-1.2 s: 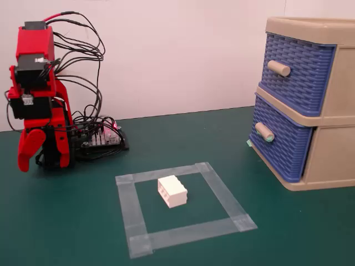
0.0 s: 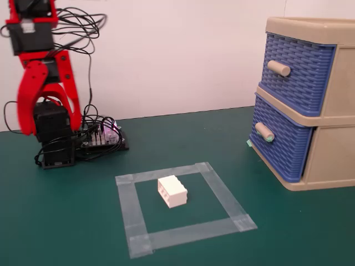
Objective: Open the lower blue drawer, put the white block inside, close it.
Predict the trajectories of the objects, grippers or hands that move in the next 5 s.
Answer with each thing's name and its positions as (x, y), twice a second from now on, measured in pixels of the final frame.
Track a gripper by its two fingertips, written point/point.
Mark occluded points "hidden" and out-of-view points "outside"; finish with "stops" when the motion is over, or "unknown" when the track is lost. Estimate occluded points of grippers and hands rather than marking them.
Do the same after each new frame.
blue drawer with green-tipped handle: (310, 135) (310, 135) (310, 135) (310, 135) (311, 135) (313, 134) (297, 136) (270, 139) (266, 139) stops
red robot gripper: (75, 129)/(28, 134) (157, 119)/(130, 137) (238, 109)/(232, 141) (258, 116)/(258, 140) (263, 124)/(263, 138) (267, 120)/(267, 140) (253, 125)/(251, 142) (220, 132)/(213, 151) (196, 137)/(178, 158) (172, 146)/(141, 158) (184, 175)/(155, 189)

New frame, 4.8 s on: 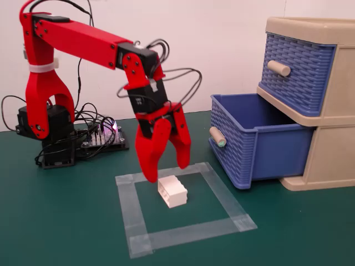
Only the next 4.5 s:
white block: (172, 191) (172, 192) (161, 154) (231, 106) hidden hidden hidden hidden hidden hidden
blue drawer with green-tipped handle: (266, 139) (266, 139) (266, 139) (266, 139) (272, 138) (279, 138) (290, 136) (313, 134) stops
red robot gripper: (184, 167)/(153, 181) (184, 187)/(158, 201) (175, 149)/(147, 163) (243, 97)/(221, 114) (248, 102)/(225, 117) (237, 122)/(212, 132) (235, 140)/(208, 150) (253, 143)/(227, 157) (186, 110)/(148, 120) (72, 171)/(30, 176)

